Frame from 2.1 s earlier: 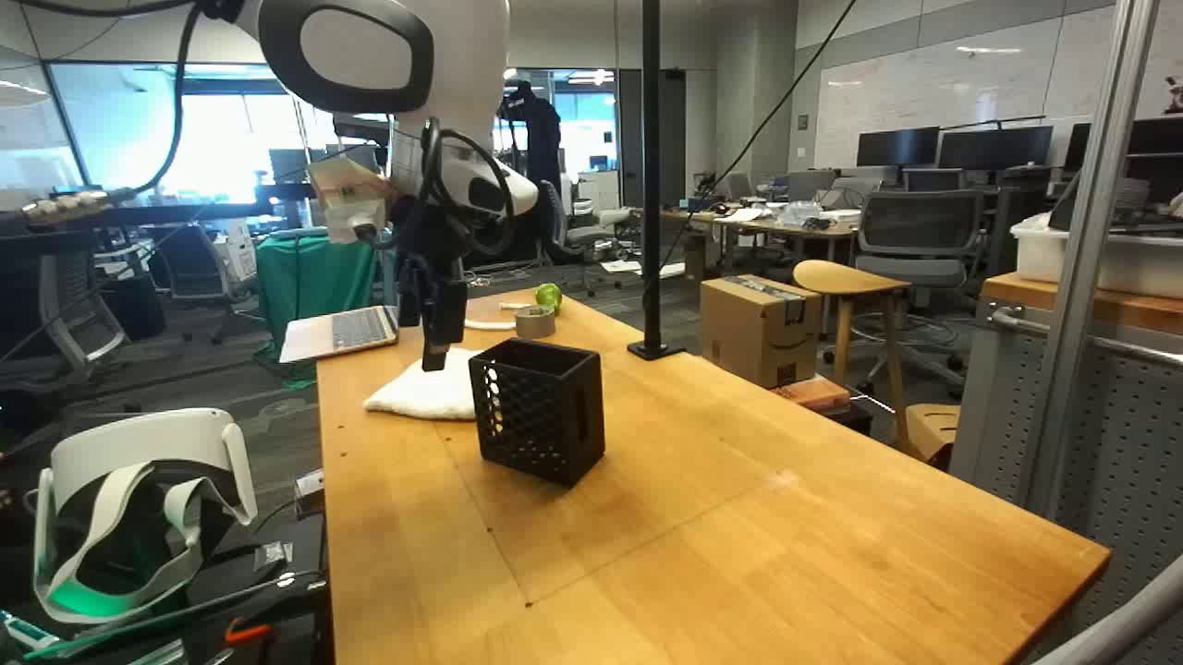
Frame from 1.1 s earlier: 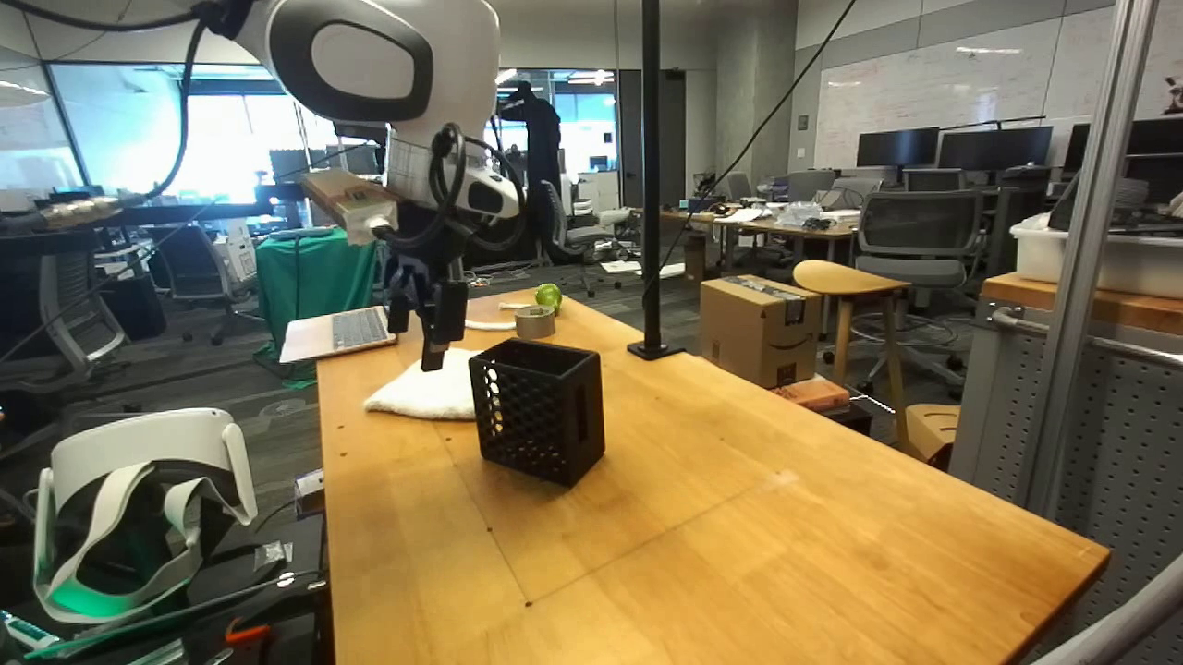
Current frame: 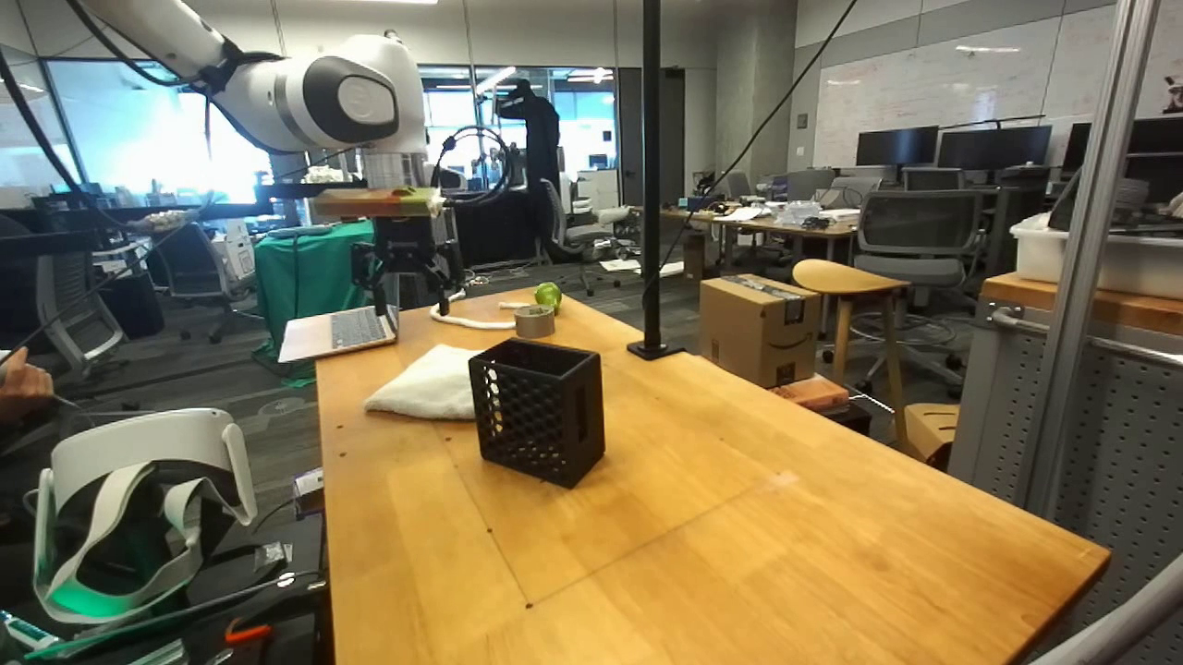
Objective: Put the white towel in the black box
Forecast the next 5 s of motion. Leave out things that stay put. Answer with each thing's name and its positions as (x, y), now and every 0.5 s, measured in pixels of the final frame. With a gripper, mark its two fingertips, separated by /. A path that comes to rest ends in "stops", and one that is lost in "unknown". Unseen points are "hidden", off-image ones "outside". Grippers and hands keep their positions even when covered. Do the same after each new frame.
white towel: (438, 384) (438, 384) (438, 384) (438, 384) (438, 384) (439, 386) (447, 383) (459, 373) (461, 322) (451, 281) (461, 272)
gripper: (443, 315)/(385, 316) (460, 305)/(400, 310) (457, 320)/(397, 324) (469, 355)/(409, 360) (487, 364)/(432, 371) (489, 387)/(437, 392) (482, 394)/(451, 396) (475, 381)/(469, 381) (469, 312)/(460, 313) (450, 268)/(441, 269) (470, 253)/(460, 255)

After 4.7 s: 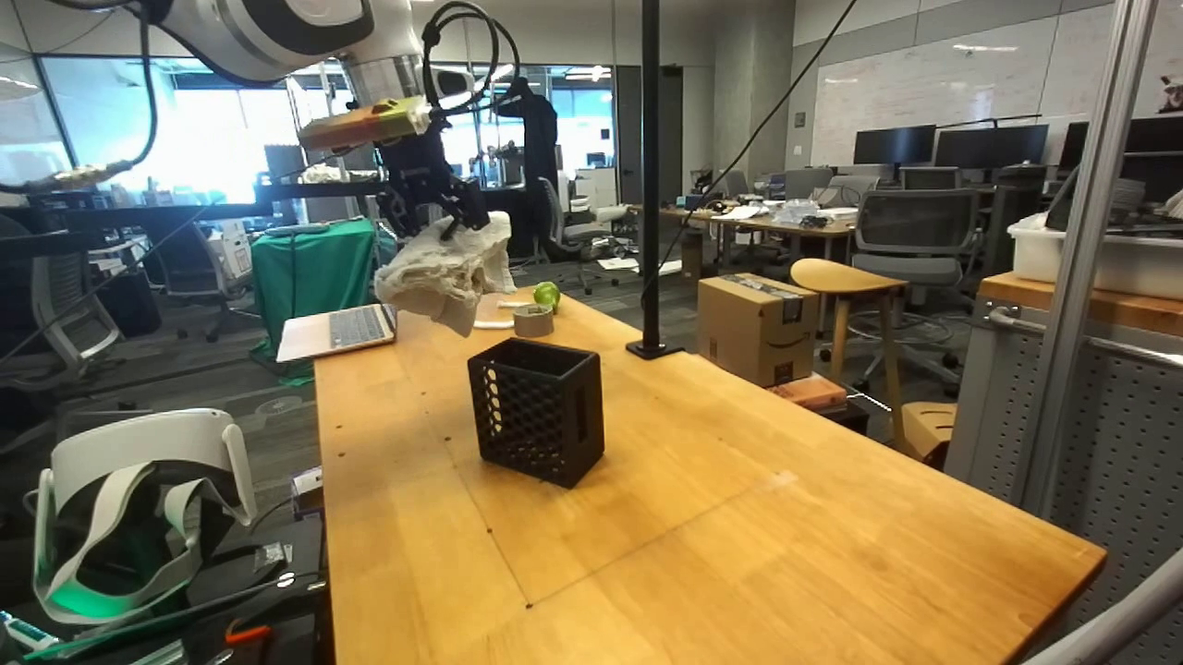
white towel: (447, 270) (468, 273) (494, 297) (500, 337) stops
gripper: (455, 260)/(445, 261) (479, 260)/(468, 261) (503, 286)/(491, 287) (505, 335)/(493, 335) (509, 353)/(497, 353) (513, 369)/(502, 369) (527, 366)/(500, 366) (520, 310)/(462, 317) (497, 283)/(453, 293) (482, 302)/(472, 305) (491, 323)/(483, 325)

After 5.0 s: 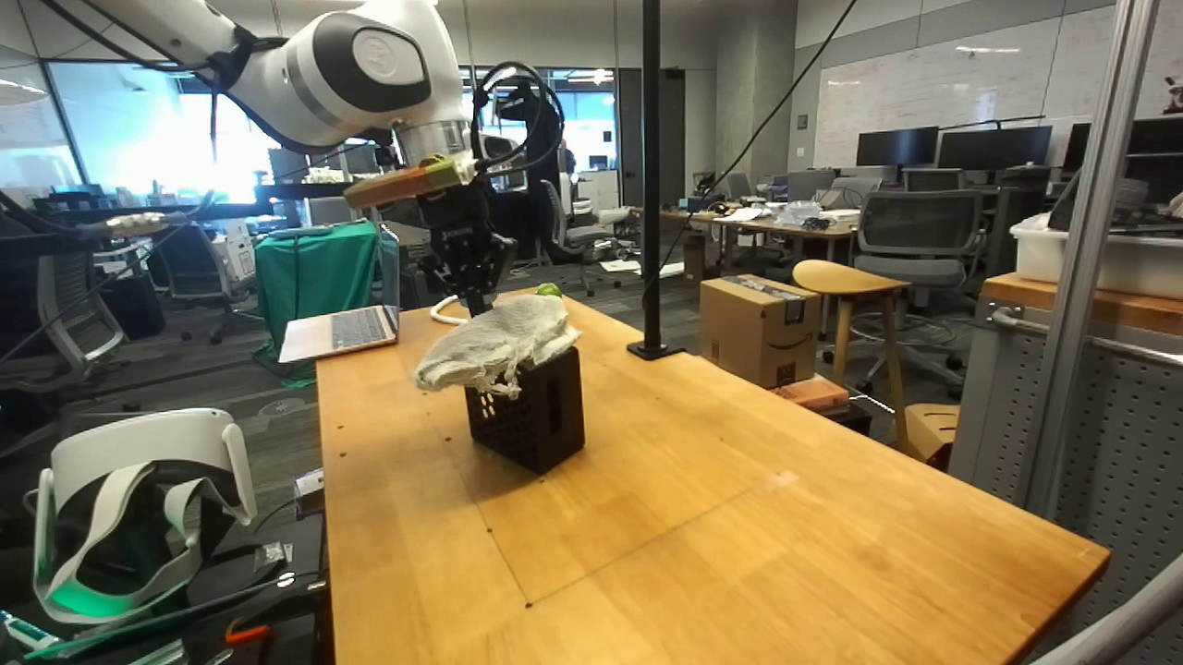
white towel: (499, 345) (509, 345) (525, 340) (537, 338) (518, 333) (495, 327) (495, 328) (495, 330) (499, 341) (507, 358) (508, 369)
black perforated box: (523, 401) (525, 401) (534, 397) (542, 391) (522, 383) (505, 382) stops
gripper: (491, 323)/(483, 325) (511, 330)/(502, 332) (530, 361)/(522, 362) (543, 367)/(533, 366) (525, 354)/(516, 354) (480, 309)/(472, 310) (487, 288)/(479, 290) (510, 310)/(503, 311) (515, 347)/(508, 347) (516, 378)/(509, 377) (514, 393)/(507, 391)

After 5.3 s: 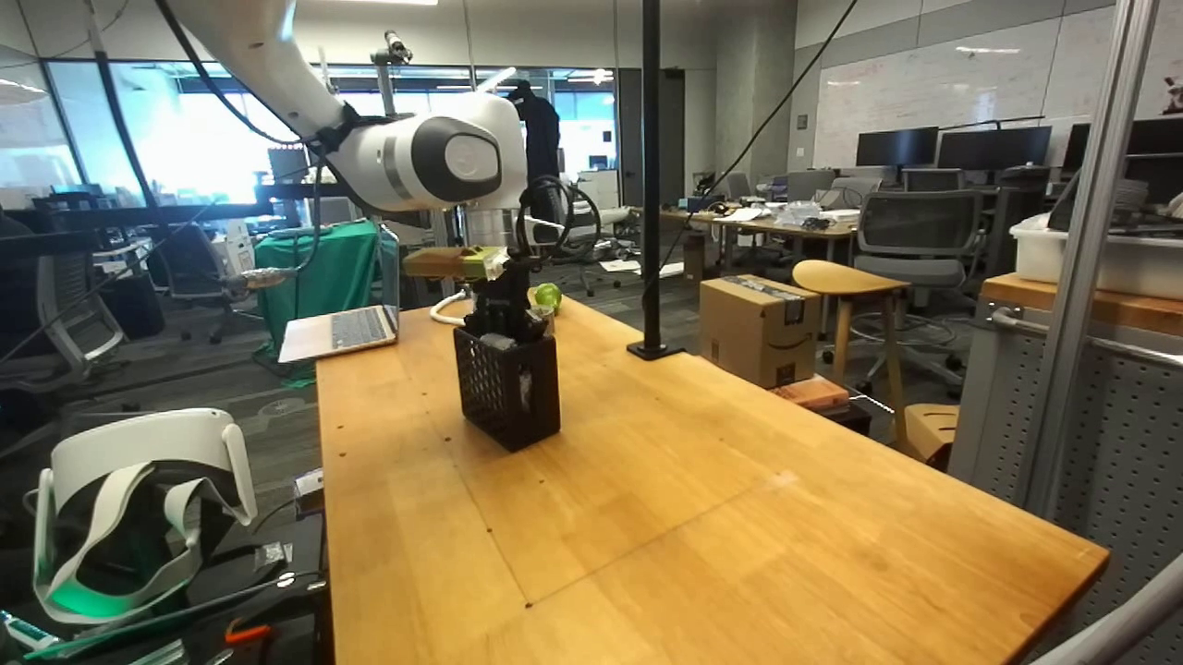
gripper: (514, 385)/(507, 384) (494, 326)/(487, 327) (494, 267)/(487, 269) (498, 267)/(491, 270) (496, 288)/(489, 290) (481, 299)/(474, 301) (478, 324)/(471, 325) (490, 329)/(483, 330) (514, 362)/(506, 362) (535, 389)/(528, 389) (537, 384)/(530, 384)

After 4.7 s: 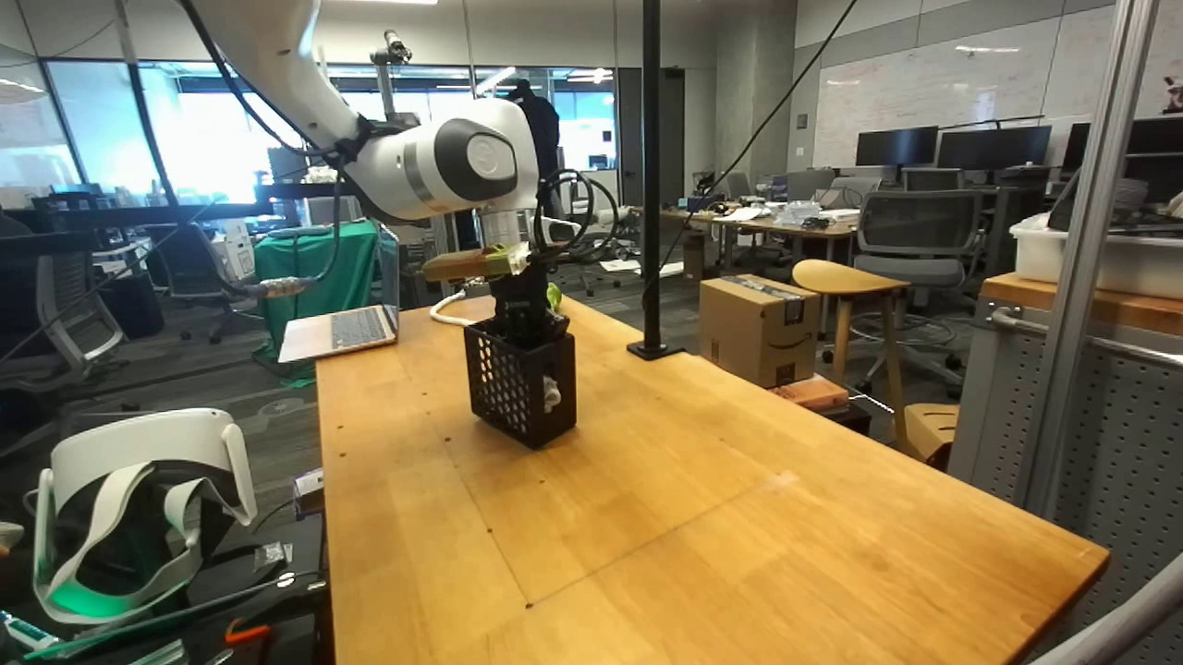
gripper: (538, 389)/(531, 389) (535, 374)/(527, 374) (515, 312)/(509, 315) (510, 300)/(503, 303) (514, 326)/(507, 328) (516, 353)/(509, 354) (529, 379)/(523, 379) (534, 386)/(527, 385) (534, 380)/(527, 380) (523, 318)/(516, 319) (523, 302)/(500, 308)

